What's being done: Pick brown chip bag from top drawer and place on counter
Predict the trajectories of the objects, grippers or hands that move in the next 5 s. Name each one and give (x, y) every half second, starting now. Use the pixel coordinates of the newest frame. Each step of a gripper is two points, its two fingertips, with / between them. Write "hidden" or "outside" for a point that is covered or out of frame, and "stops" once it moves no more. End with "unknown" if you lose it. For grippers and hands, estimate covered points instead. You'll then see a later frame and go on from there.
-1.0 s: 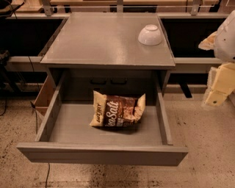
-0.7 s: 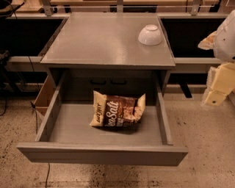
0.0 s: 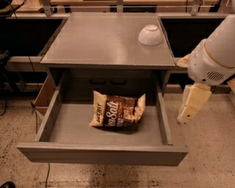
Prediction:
brown chip bag: (117, 111) (117, 111) (117, 111) (117, 111) (117, 111) (115, 107) (111, 92) (105, 74) (93, 50) (90, 37) (91, 29)
robot gripper: (182, 120)/(178, 64) (157, 130)/(155, 80) (139, 130)/(139, 86) (128, 130)/(129, 90) (122, 124)/(124, 97) (117, 113)/(119, 97) (112, 95)/(114, 82) (104, 75)/(106, 65) (91, 50)/(94, 41) (88, 37)/(91, 28) (89, 30)/(91, 22)

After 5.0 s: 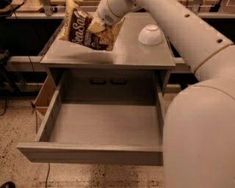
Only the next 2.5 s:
brown chip bag: (91, 29) (92, 37) (91, 41) (91, 40) stops
robot gripper: (89, 30)/(91, 22) (89, 40)/(92, 30) (89, 50)/(92, 36) (93, 60)/(99, 23) (106, 50)/(113, 10) (118, 40)/(124, 0)

